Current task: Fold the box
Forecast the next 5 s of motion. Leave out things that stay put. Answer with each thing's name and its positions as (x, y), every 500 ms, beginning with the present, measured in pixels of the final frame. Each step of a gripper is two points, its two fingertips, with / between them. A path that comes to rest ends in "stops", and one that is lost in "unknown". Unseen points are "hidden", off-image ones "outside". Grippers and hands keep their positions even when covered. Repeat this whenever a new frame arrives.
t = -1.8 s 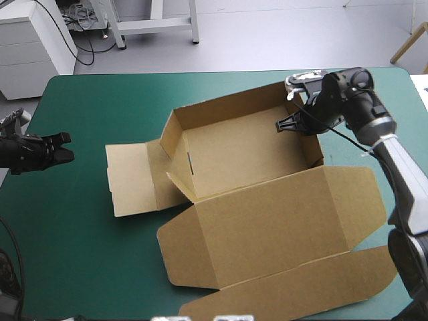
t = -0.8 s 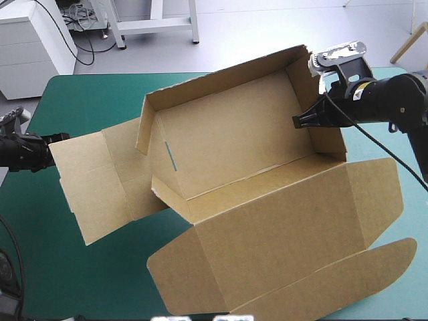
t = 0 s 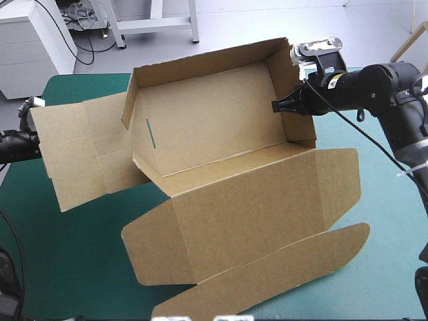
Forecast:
brown cardboard box: (217, 169) (232, 160) (246, 157) (244, 158) (242, 160) (239, 158) (240, 159) (242, 159) (247, 160) (237, 168) (236, 203)
left gripper: (85, 144)/(82, 130) (127, 127)/(126, 121) (156, 111)/(155, 106) (165, 119)/(165, 114) (175, 126)/(174, 121) (180, 119)/(171, 116) (181, 112)/(166, 110) (184, 111)/(170, 109) (175, 119)/(166, 119) (170, 116)/(162, 116) (180, 143)/(173, 143)
right gripper: (286, 108)/(292, 106) (286, 98)/(292, 97) (289, 96)/(295, 94) (287, 97)/(293, 96) (284, 98)/(290, 97) (282, 99)/(288, 97) (282, 99)/(288, 98) (284, 99)/(290, 98) (288, 100)/(294, 98) (288, 109)/(294, 108) (285, 139)/(291, 138)

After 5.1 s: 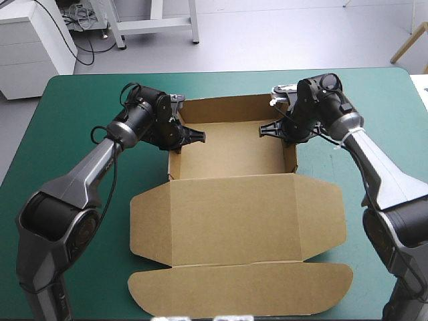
brown cardboard box: (236, 207) (238, 213) (241, 213) (239, 213) (239, 213) (239, 213) (239, 213) (265, 200) (323, 171) (348, 173) (367, 180)
left gripper: (181, 146)/(175, 146) (183, 158)/(177, 158) (190, 162)/(165, 160) (193, 128)/(163, 126) (158, 113)/(139, 99) (97, 184)/(88, 145) (68, 250)/(65, 196) (66, 270)/(66, 213) stops
right gripper: (285, 142)/(291, 142) (285, 151)/(291, 150) (269, 154)/(301, 149) (267, 136)/(303, 131) (280, 139)/(314, 134) (276, 150)/(313, 146) (272, 156)/(305, 153) (307, 145)/(328, 144) (379, 119)/(387, 120) (404, 126)/(411, 131) (421, 138)/(427, 146)

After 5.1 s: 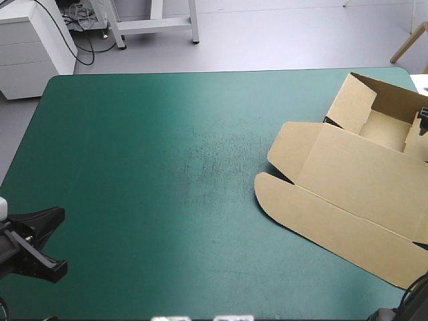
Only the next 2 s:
left gripper: (64, 268)/(64, 211) (65, 268)/(64, 211) (64, 272)/(60, 216) (72, 295)/(67, 240) (80, 318)/(73, 263)
right gripper: (421, 135)/(427, 143) (394, 105)/(424, 111) (337, 170)/(348, 154) (340, 220)/(354, 190) (344, 270)/(360, 225)

